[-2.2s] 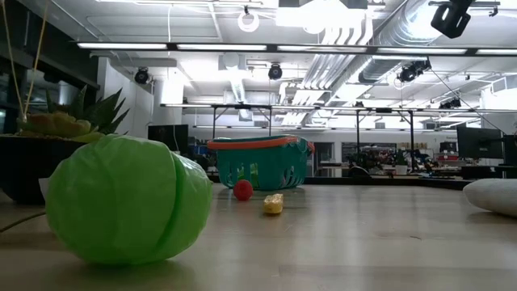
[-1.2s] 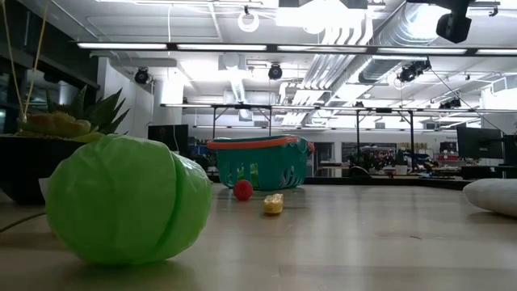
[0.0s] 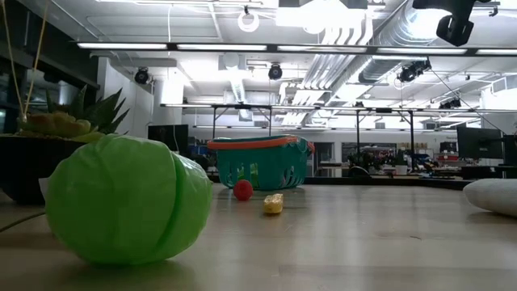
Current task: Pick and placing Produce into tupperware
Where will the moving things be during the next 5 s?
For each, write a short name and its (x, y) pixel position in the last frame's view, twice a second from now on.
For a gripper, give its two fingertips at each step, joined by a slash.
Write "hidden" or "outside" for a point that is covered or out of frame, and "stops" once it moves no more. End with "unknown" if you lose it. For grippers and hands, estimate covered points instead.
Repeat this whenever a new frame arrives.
robot's left gripper: outside outside outside outside outside outside outside outside outside (22, 127)/(22, 114) (13, 155)/(12, 145)

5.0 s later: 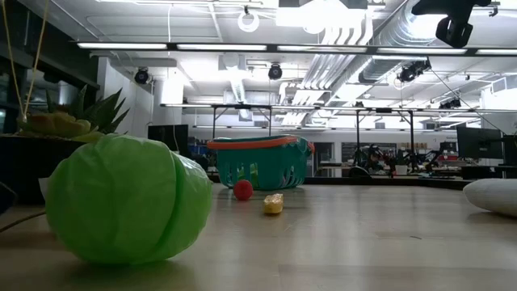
robot's left gripper: (13, 155)/(12, 145) (52, 158)/(58, 153) (48, 166)/(54, 164) (45, 167)/(50, 167) (35, 181)/(38, 182) (34, 181)/(37, 183) (34, 182)/(37, 183) (40, 178)/(43, 179) (43, 178)/(43, 178) (46, 175)/(46, 175) (61, 97)/(61, 97)

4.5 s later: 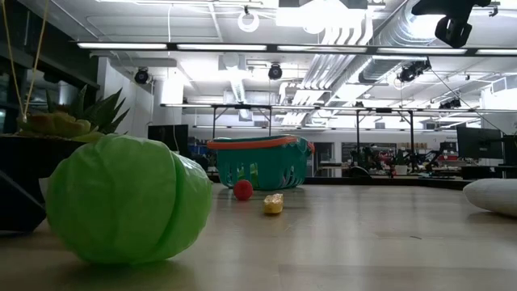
dark cherry with stem: hidden hidden hidden hidden hidden hidden (229, 13) (235, 57) (242, 90) (249, 113) (251, 129)
robot's left gripper: (46, 175)/(46, 175) (61, 97)/(61, 97) outside outside outside outside outside (226, 37)/(226, 37) (232, 71)/(232, 71) (239, 100)/(239, 100) (242, 115)/(242, 115)
robot's right gripper: (413, 12)/(413, 12) (413, 12)/(413, 12) (413, 12)/(413, 12) (411, 7)/(411, 7) outside outside outside outside (325, 0)/(325, 0) stops

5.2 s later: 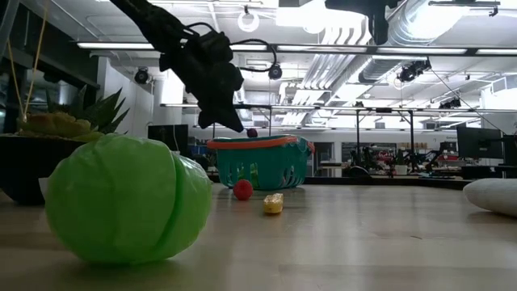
robot's left gripper: (242, 116)/(242, 116) (243, 120)/(243, 120) (255, 116)/(255, 116) (261, 126)/(261, 126) (253, 137)/(253, 137) (255, 136)/(255, 136) (257, 135)/(259, 133) (251, 110)/(251, 110) (227, 96)/(227, 96) (204, 74)/(204, 73) (169, 48)/(169, 48)
robot's right gripper: (325, 5)/(325, 5) (325, 6)/(325, 6) (325, 8)/(325, 8) (325, 10)/(325, 10) (325, 11)/(325, 11) (325, 12)/(325, 13) (325, 14)/(325, 14) (325, 13)/(325, 13) (328, 6)/(328, 6) outside outside

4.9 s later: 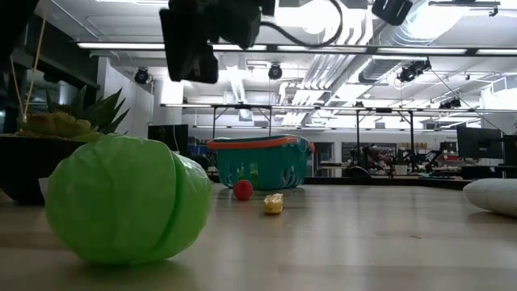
robot's left gripper: (174, 58)/(174, 58) (218, 38)/(218, 38) (197, 21)/(197, 21) (184, 20)/(184, 20) (200, 70)/(200, 70) (219, 98)/(219, 98) (233, 90)/(232, 79) (238, 106)/(236, 97) (238, 128)/(236, 119) (236, 151)/(234, 142) (240, 154)/(239, 146)
robot's right gripper: outside outside outside outside outside outside (361, 1)/(361, 1) (361, 1)/(361, 1) outside outside outside

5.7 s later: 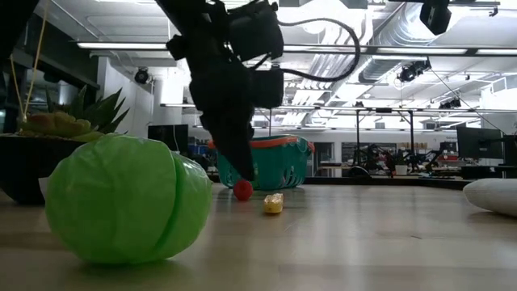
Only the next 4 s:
robot's left gripper: (252, 162)/(252, 155) (245, 171)/(245, 165) (245, 171)/(245, 167) (245, 171)/(244, 167) (251, 169)/(252, 164) (251, 169)/(252, 165) (243, 171)/(244, 170) (251, 169)/(252, 166) (250, 173)/(251, 170)

